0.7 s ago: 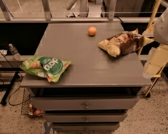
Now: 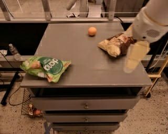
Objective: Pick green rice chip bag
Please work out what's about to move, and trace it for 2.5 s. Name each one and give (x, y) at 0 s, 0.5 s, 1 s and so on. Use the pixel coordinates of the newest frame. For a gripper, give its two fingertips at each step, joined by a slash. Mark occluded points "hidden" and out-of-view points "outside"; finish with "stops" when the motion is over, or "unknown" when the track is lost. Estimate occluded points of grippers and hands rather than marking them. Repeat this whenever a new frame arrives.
robot gripper: (128, 71)/(125, 34) (93, 68)/(93, 36) (65, 68)/(69, 38) (47, 73)/(52, 42) (40, 75)/(44, 52) (38, 75)/(42, 59)

